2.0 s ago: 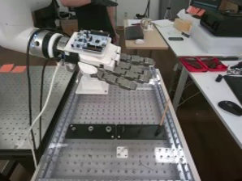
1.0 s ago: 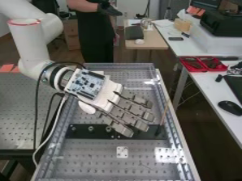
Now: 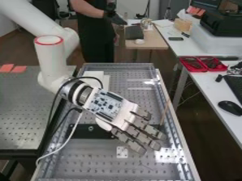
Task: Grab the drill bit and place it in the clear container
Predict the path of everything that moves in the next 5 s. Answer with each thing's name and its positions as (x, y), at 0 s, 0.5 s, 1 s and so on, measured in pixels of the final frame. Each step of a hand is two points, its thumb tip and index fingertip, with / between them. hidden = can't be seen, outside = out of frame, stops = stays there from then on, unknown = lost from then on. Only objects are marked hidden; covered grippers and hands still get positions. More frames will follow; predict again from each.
five-fingered robot hand: (136, 113)/(148, 119) (139, 119)/(148, 126) (140, 124)/(148, 130) (140, 126)/(148, 130) (141, 127)/(148, 130) (141, 128)/(147, 130) (141, 128)/(147, 130) (141, 128)/(147, 130) (141, 128)/(146, 130) (141, 128)/(145, 130) (141, 127)/(144, 129)
human hand in black glove on the left: (121, 19)/(127, 23) (121, 22)/(126, 26) (122, 25)/(127, 28) (123, 25)/(127, 29) stops

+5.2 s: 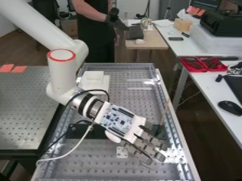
five-fingered robot hand: (141, 127)/(144, 129) (141, 127)/(144, 129) (142, 126)/(145, 128) (144, 112)/(147, 114) (142, 81)/(146, 82) (140, 57)/(144, 57) (143, 62)/(147, 62) (146, 67)/(150, 67) (148, 71)/(151, 71) (148, 72)/(152, 72) (144, 65)/(153, 61)
human hand in black glove on the left: (124, 26)/(127, 28) (124, 25)/(128, 27) (125, 24)/(128, 26) (124, 16)/(128, 18) (123, 6)/(127, 8) outside outside outside (123, 12)/(126, 14) (123, 11)/(127, 13) (121, 6)/(127, 9)

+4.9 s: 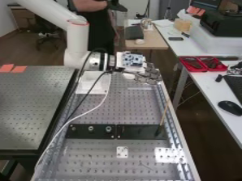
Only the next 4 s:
five-fingered robot hand: (146, 71)/(154, 68) (137, 40)/(152, 36) (130, 14)/(151, 9) (127, 8)/(154, 1) (127, 7)/(154, 1) (127, 7)/(153, 1) (126, 6)/(153, 0) stops
bare human hand on the right: (119, 37)/(117, 43) outside outside (126, 33)/(133, 33) (126, 33)/(133, 33) (126, 33)/(133, 33) (126, 33)/(134, 31) (126, 30)/(132, 28) outside

